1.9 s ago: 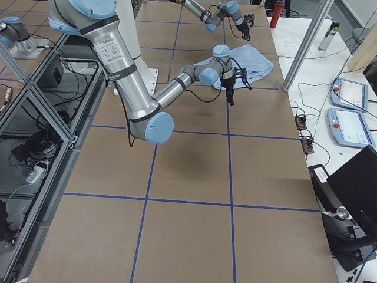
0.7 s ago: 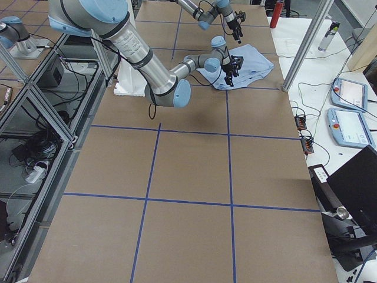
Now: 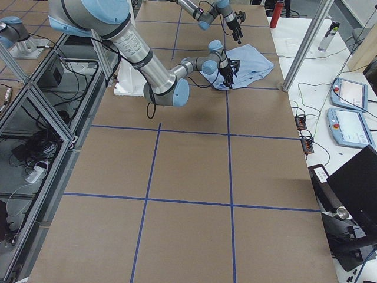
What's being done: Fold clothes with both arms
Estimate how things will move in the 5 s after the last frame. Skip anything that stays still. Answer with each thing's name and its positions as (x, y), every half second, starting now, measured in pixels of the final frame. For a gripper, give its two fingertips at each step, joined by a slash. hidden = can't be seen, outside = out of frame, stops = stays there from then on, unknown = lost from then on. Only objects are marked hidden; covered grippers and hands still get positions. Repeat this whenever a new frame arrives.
light blue shirt: (238, 67) (238, 67) (238, 67) (239, 67) (238, 68) (229, 78) (218, 85) (209, 90) stops
robot's right gripper: (232, 84)/(231, 89) (232, 86)/(231, 90) (232, 87)/(231, 90) (232, 87)/(232, 87) (230, 85)/(230, 85) (214, 91)/(214, 91) (191, 98)/(191, 98) (180, 102)/(180, 102) (178, 97)/(177, 101) (174, 89)/(173, 100) (171, 95)/(171, 101)

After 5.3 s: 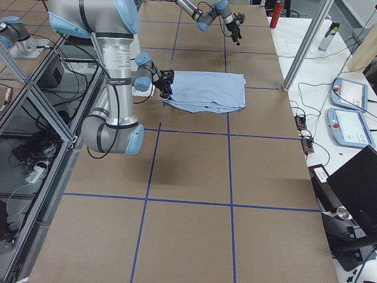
robot's left gripper: (241, 40)/(239, 46) (241, 40)/(239, 46) (240, 41)/(238, 47) (240, 42)/(237, 48) (239, 42)/(237, 48) (239, 42)/(237, 48) (237, 43)/(236, 48) (216, 48)/(216, 50) (189, 58)/(191, 60) (174, 67)/(177, 68) (170, 70)/(173, 72)
robot's right gripper: (172, 95)/(171, 99) (173, 97)/(172, 99) (173, 99)/(173, 99) (176, 100)/(176, 100) (173, 105)/(173, 105) (172, 102)/(171, 104) (177, 86)/(175, 98) (186, 83)/(183, 97) (194, 89)/(190, 102) stops

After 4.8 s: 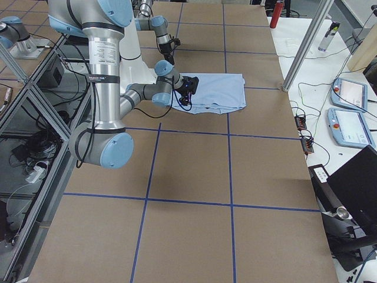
robot's right gripper: (195, 90)/(191, 104) (195, 90)/(191, 104) (195, 91)/(191, 104) (195, 91)/(191, 104) (195, 92)/(191, 105) (195, 92)/(191, 106) (195, 92)/(191, 106) (195, 93)/(191, 106) (196, 96)/(191, 108) (189, 92)/(182, 102) (182, 97)/(175, 105)

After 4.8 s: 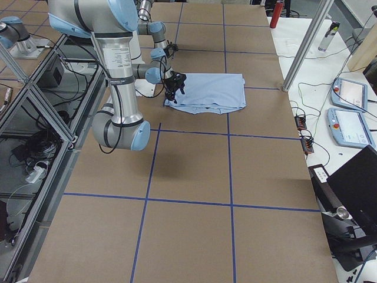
light blue shirt: (207, 93) (207, 93) (207, 93) (207, 93) (207, 93) (207, 93) (207, 93) (204, 91) (199, 87) stops
robot's left gripper: (170, 76)/(170, 76) (170, 76)/(170, 76) (170, 76)/(170, 76) (170, 76)/(170, 76) (170, 76)/(170, 76) (170, 76)/(170, 76) (170, 76)/(170, 76) (170, 75)/(170, 75) (166, 60)/(166, 60) (167, 46)/(167, 46) (180, 44)/(180, 44)
robot's right gripper: (183, 95)/(177, 103) (182, 98)/(175, 106) (181, 100)/(174, 108) (180, 101)/(173, 108) (178, 103)/(172, 110) (178, 104)/(172, 110) (176, 106)/(175, 106) (176, 103)/(176, 103) (175, 88)/(175, 88) (172, 78)/(171, 78) (183, 78)/(183, 79)

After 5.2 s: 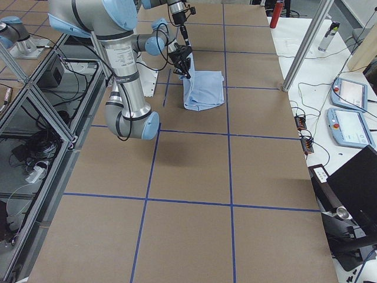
light blue shirt: (200, 86) (203, 88) (204, 89) (205, 90) stops
robot's left gripper: (188, 46)/(188, 46) (201, 53)/(201, 54) (212, 63)/(212, 63) (215, 66)/(215, 66) (216, 66)/(216, 66) (216, 63)/(217, 66) (217, 58)/(217, 64) stops
robot's right gripper: (189, 78)/(189, 79) (204, 82)/(204, 82) (213, 89)/(213, 89) (217, 94)/(217, 94) (220, 97)/(220, 97) (224, 90)/(220, 96) (214, 83)/(210, 92) (207, 85)/(206, 93) (208, 88)/(208, 96) (216, 90)/(216, 98) (233, 92)/(233, 99)

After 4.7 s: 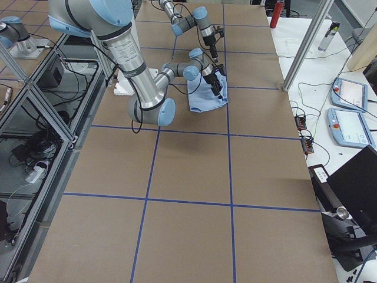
light blue shirt: (207, 91) (208, 91) (208, 91) (209, 91) (209, 91) (209, 91) (209, 91) (209, 91) (209, 91) (211, 94) (214, 98)
robot's left gripper: (217, 58)/(217, 63) (216, 58)/(216, 63) (216, 63)/(217, 69) (215, 70)/(216, 76) (218, 73)/(219, 80) (226, 68)/(227, 75) (230, 62)/(231, 69) (230, 59)/(231, 66) (230, 59)/(230, 65) (230, 59)/(230, 65) (227, 55)/(227, 61)
robot's right gripper: (221, 91)/(221, 98) (239, 91)/(239, 98) (244, 82)/(244, 91) (242, 83)/(242, 92) (241, 83)/(241, 92) (241, 84)/(241, 93) (236, 82)/(236, 92) (222, 90)/(222, 100) (220, 98)/(221, 106) (229, 106)/(232, 114) (237, 102)/(239, 112)

